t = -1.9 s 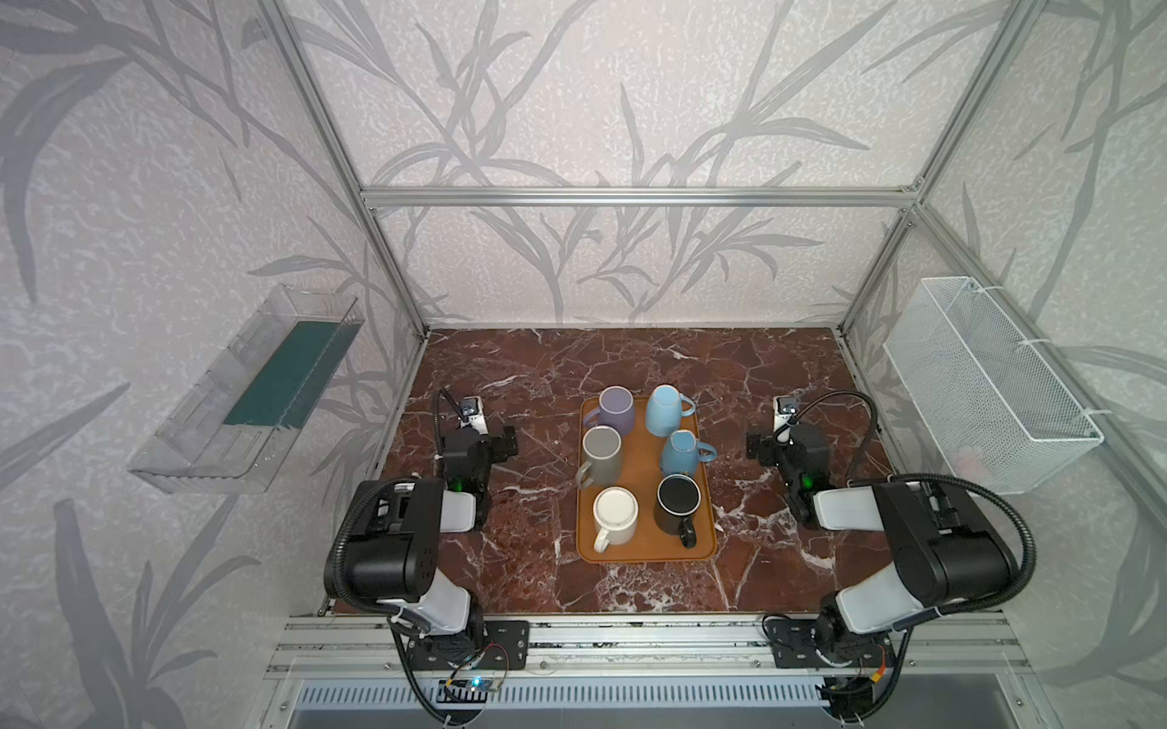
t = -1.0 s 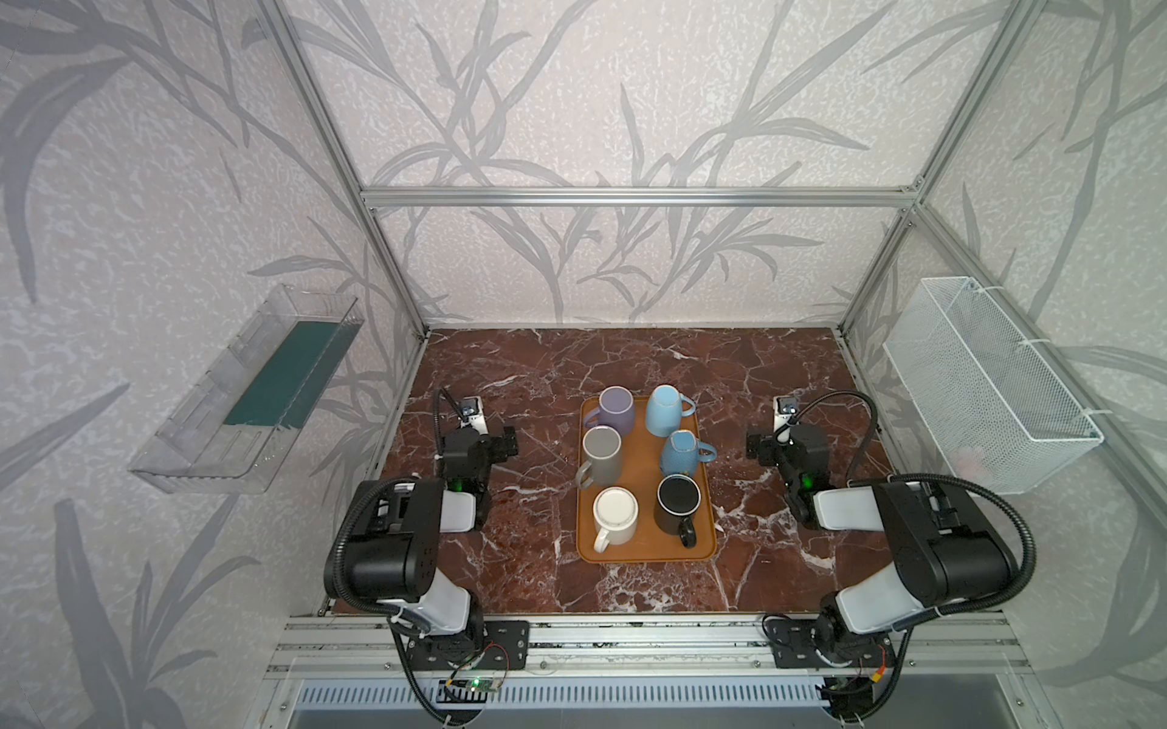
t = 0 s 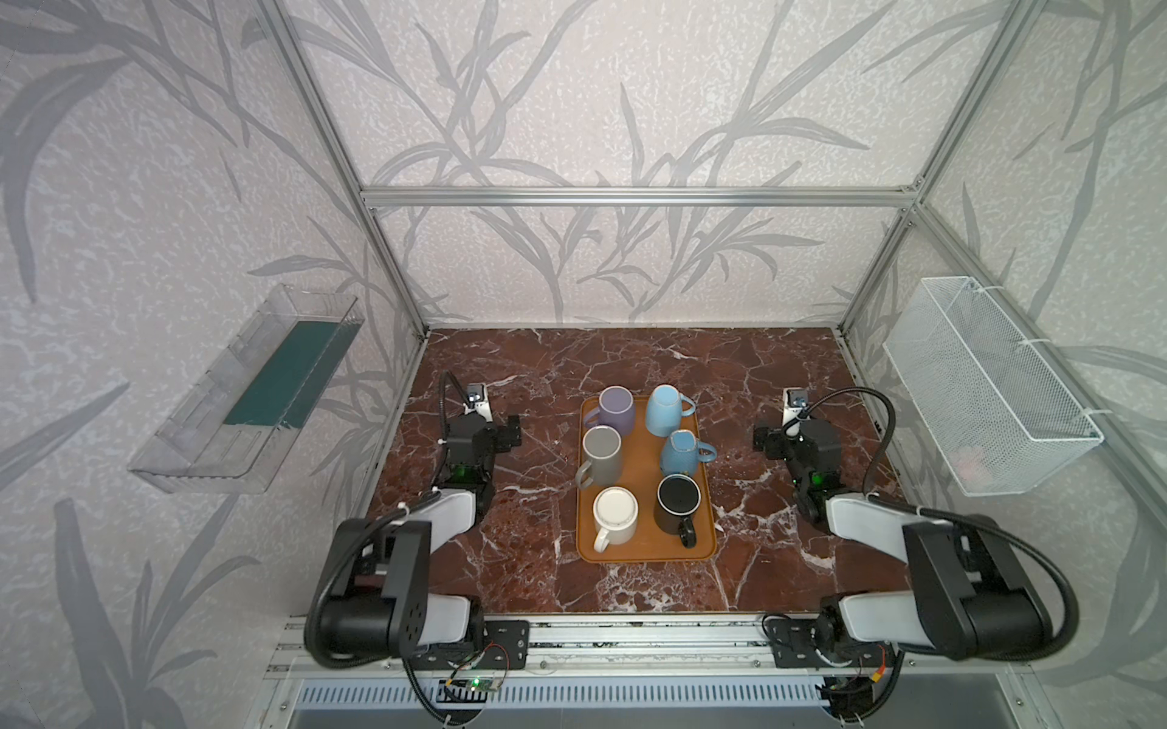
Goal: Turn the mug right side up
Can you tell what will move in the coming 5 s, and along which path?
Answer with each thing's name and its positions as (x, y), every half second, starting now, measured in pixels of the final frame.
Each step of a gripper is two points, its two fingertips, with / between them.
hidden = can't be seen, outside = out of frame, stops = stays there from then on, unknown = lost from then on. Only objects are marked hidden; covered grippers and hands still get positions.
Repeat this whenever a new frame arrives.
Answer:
grey mug: (602, 456) (602, 456) (602, 456) (602, 456) (602, 456) (602, 456) (602, 456) (602, 455) (604, 454) (608, 439) (622, 415)
robot's left gripper: (464, 415)/(509, 411) (475, 358)/(526, 354) (518, 406)/(561, 410) (557, 458)/(588, 472) (567, 472)/(590, 487) (582, 466)/(597, 476) (580, 467)/(592, 475) (580, 468)/(589, 475) (583, 471)/(587, 474) (583, 463)/(587, 466) (591, 439)/(596, 441)
robot's right gripper: (759, 416)/(804, 414) (766, 375)/(815, 371) (741, 406)/(784, 398) (741, 419)/(784, 413) (745, 422)/(789, 417) (746, 423)/(791, 418) (747, 427)/(791, 421) (747, 428)/(792, 422) (747, 428)/(792, 422) (744, 429)/(788, 423) (725, 430)/(763, 420)

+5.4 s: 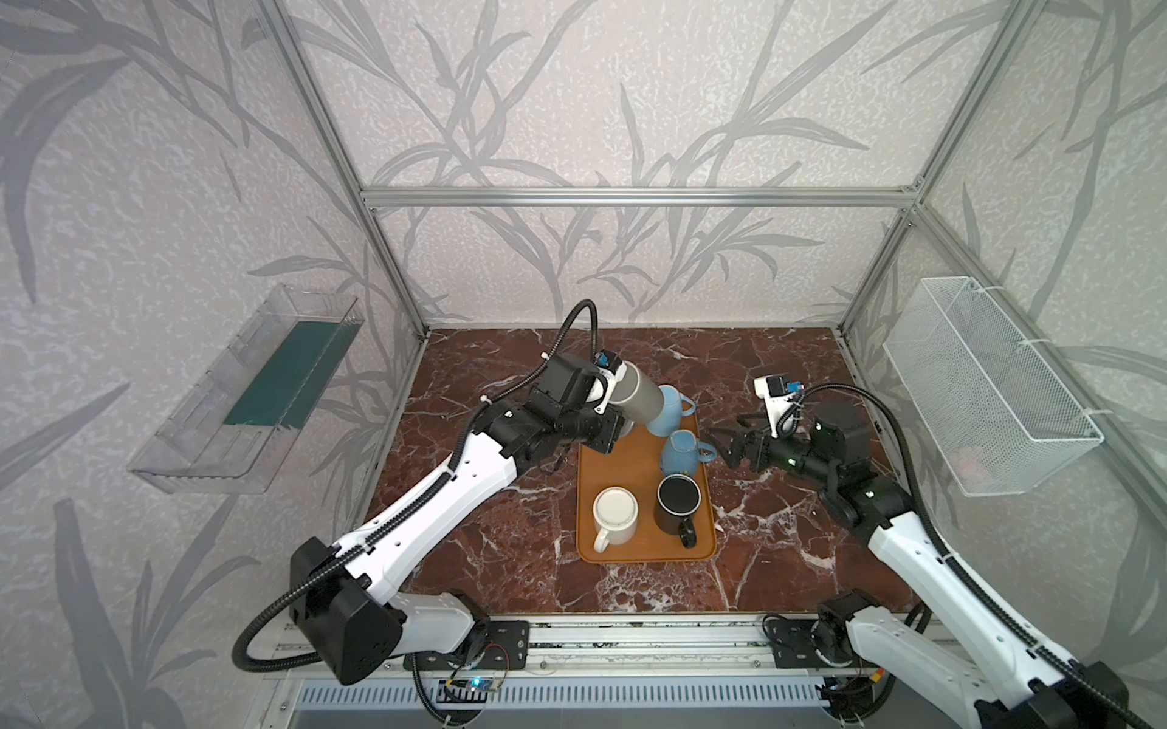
grey mug: (633, 395) (650, 370) (663, 354) (670, 351) (674, 350) (672, 347) (671, 345) (670, 344) (667, 343) (662, 343) (655, 351)
robot's left gripper: (617, 420)/(622, 422) (638, 397)/(642, 399) (653, 383)/(656, 385) (662, 384)/(665, 387) (664, 386)/(666, 389) (662, 380)/(664, 383) (661, 378)/(663, 381) (661, 378)/(663, 381) (661, 377)/(662, 380) (656, 371)/(664, 384) (648, 383)/(659, 396)
robot's right gripper: (706, 430)/(734, 418) (700, 417)/(715, 400) (692, 412)/(695, 393) (691, 405)/(686, 384) (686, 389)/(677, 376) (689, 386)/(682, 378) (683, 387)/(679, 382) (679, 385)/(676, 382) (677, 382)/(674, 380) (672, 381)/(669, 379) (667, 386)/(665, 385)

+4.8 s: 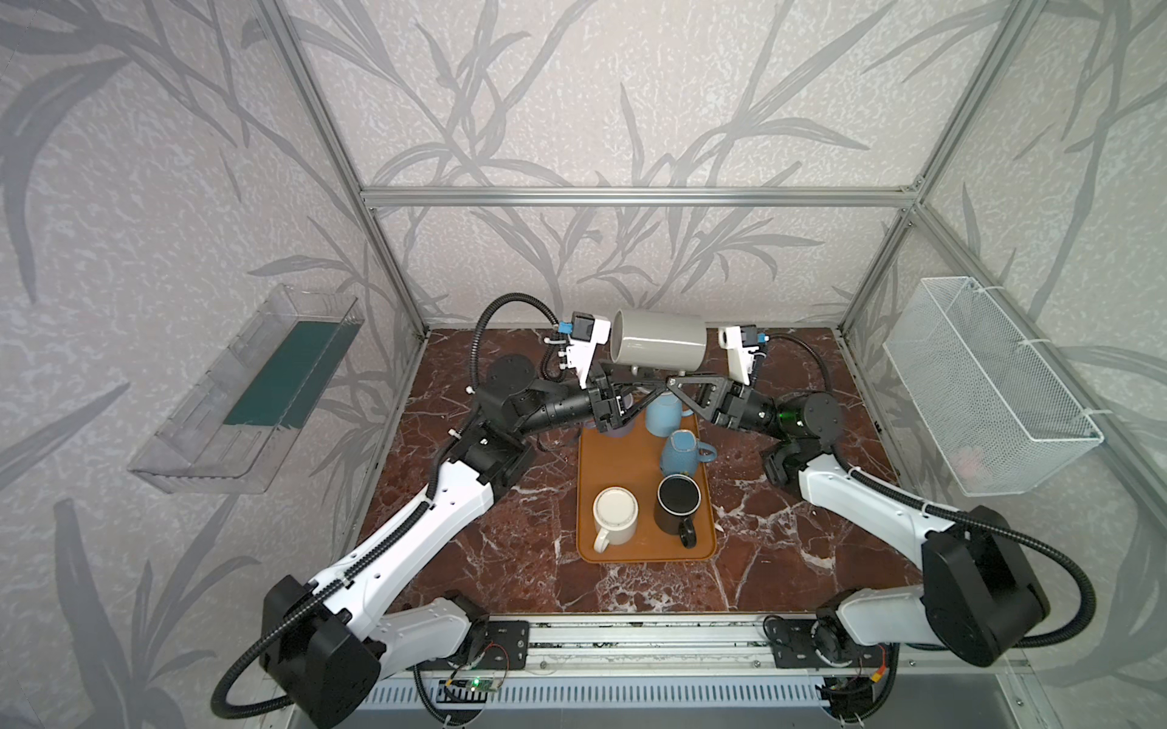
grey mug: (658, 343) (649, 366) (647, 374) (648, 377) (663, 392) (684, 389) (708, 353) (712, 336) (711, 338) (710, 344) (712, 348)
robot's left gripper: (653, 374)/(663, 387) (642, 400)/(653, 412) (638, 406)/(651, 416) (633, 408)/(647, 418) (628, 408)/(642, 418) (621, 407)/(636, 418) (606, 408)/(624, 417) (593, 408)/(613, 417) (585, 416)/(606, 424) stops
robot's right gripper: (669, 382)/(667, 381) (662, 406)/(661, 406) (663, 412)/(663, 411) (663, 412)/(662, 411) (660, 418)/(660, 418) (664, 420)/(664, 420) (696, 369)/(696, 369) (702, 346)/(702, 347) (702, 345)/(701, 346) (700, 350)/(700, 350) (706, 355)/(705, 356)

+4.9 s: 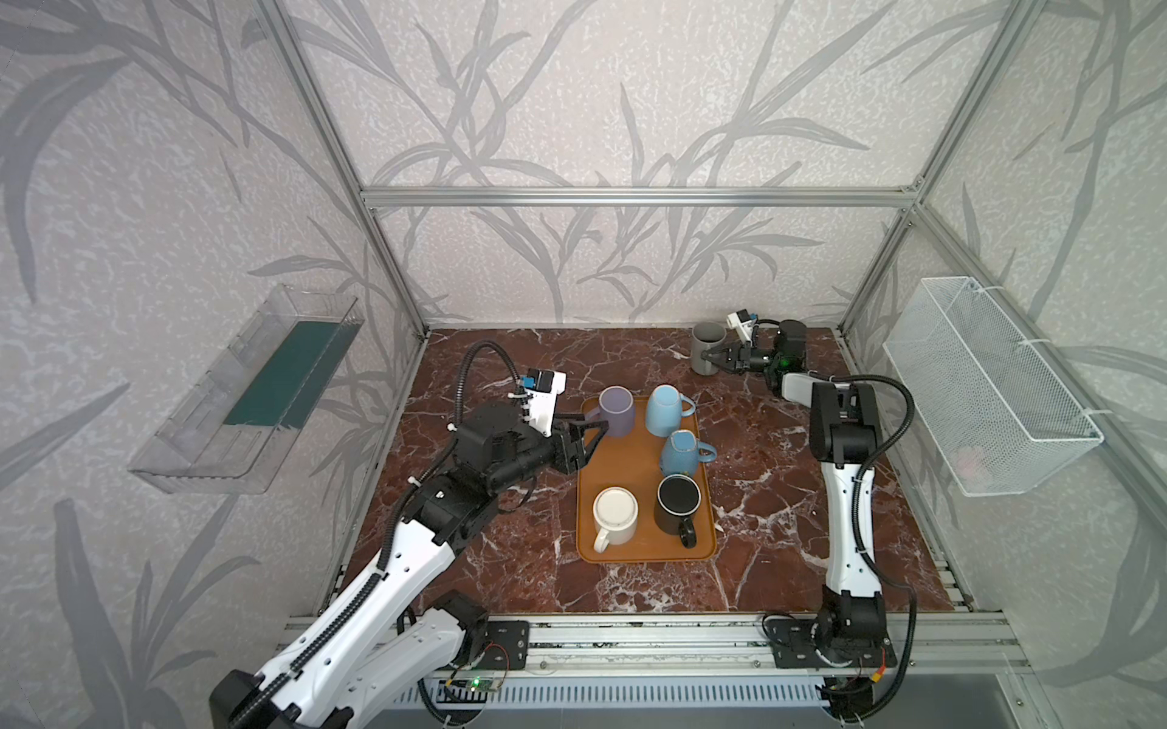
robot's left gripper: (583, 418)/(605, 425) (583, 418)/(604, 425) (582, 418)/(603, 425) (580, 417)/(602, 425) (576, 417)/(598, 425) (572, 420)/(595, 427) (560, 426)/(585, 430) (561, 441)/(585, 442) (565, 497)/(585, 495) (574, 534)/(594, 535) (588, 535)/(608, 539)
robot's right gripper: (703, 354)/(703, 355) (715, 355)/(714, 356) (718, 355)/(717, 357) (719, 356)/(719, 358) (718, 374)/(722, 377) (728, 373)/(736, 375) (733, 380)/(747, 382) (717, 388)/(734, 388) (711, 415)/(729, 411) stops

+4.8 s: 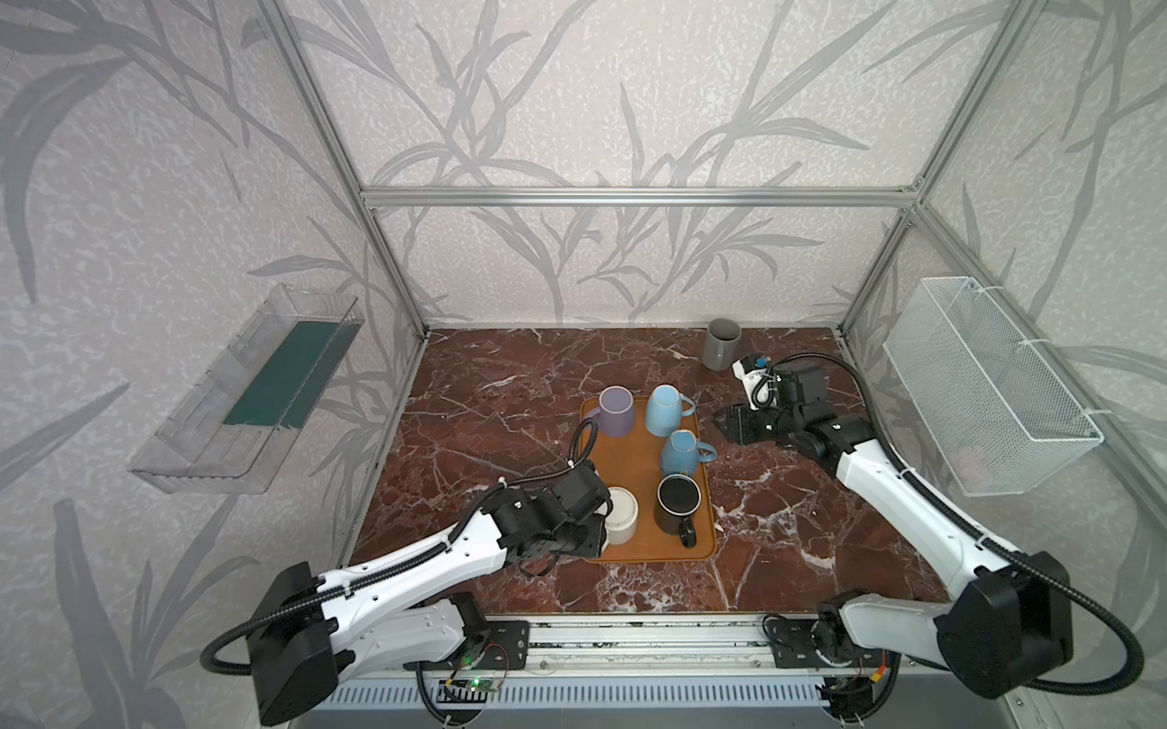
white mug: (615, 518) (615, 518) (615, 518) (615, 518) (615, 518) (611, 493) (607, 462) (611, 428) (625, 401) (635, 377) (640, 375)
robot's left gripper: (583, 535)/(604, 538) (591, 539)/(609, 544) (598, 534)/(613, 538) (595, 537)/(607, 542) (600, 538)/(605, 541) (594, 521)/(600, 523) (594, 492)/(600, 493) (606, 460)/(611, 460) (624, 433)/(628, 433) (639, 411)/(642, 411) (644, 412)/(646, 412)
robot's right gripper: (711, 417)/(731, 414) (713, 420)/(734, 416) (715, 422)/(736, 418) (715, 422)/(736, 418) (717, 423)/(737, 419) (719, 422)/(740, 418) (709, 433)/(728, 428) (678, 450)/(689, 445) (664, 437)/(669, 434) (660, 424)/(662, 423) (660, 412)/(658, 413)

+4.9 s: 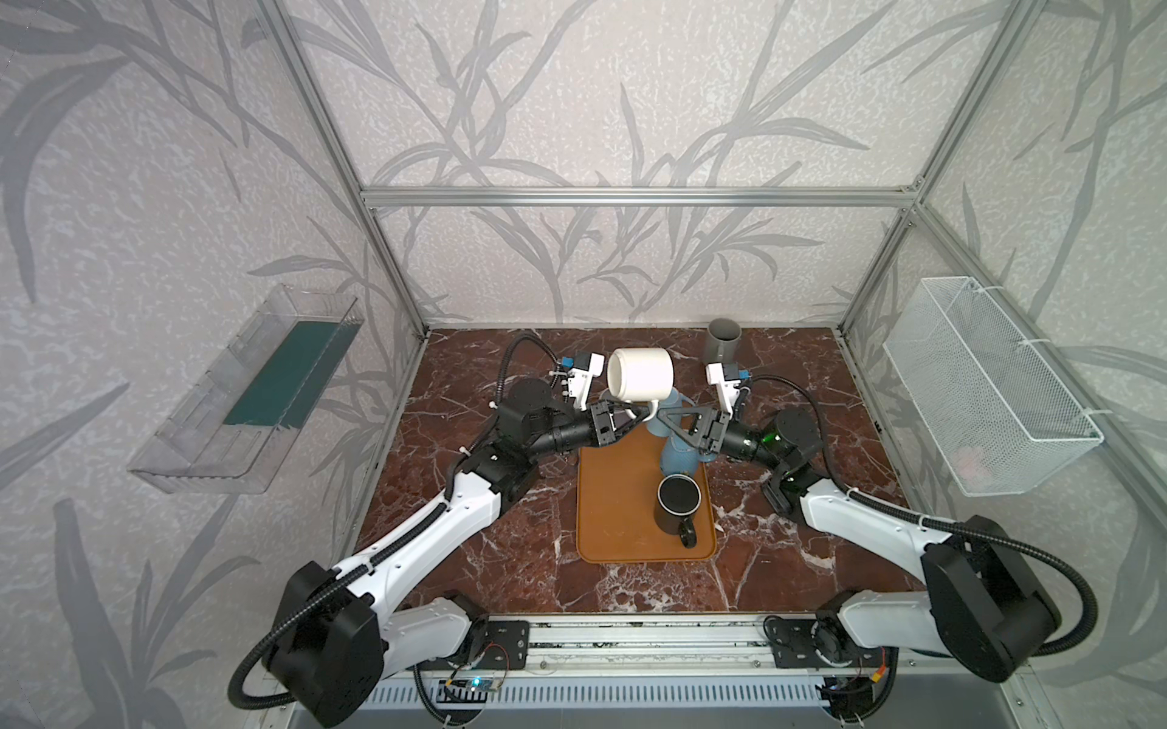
robot's right gripper: (660, 413)/(659, 414) (657, 406)/(655, 406) (656, 404)/(654, 404) (657, 398)/(655, 398) (657, 407)/(656, 407) (654, 422)/(653, 422) (651, 425)/(650, 425) (649, 433)/(649, 433) (648, 435)/(648, 435) stops

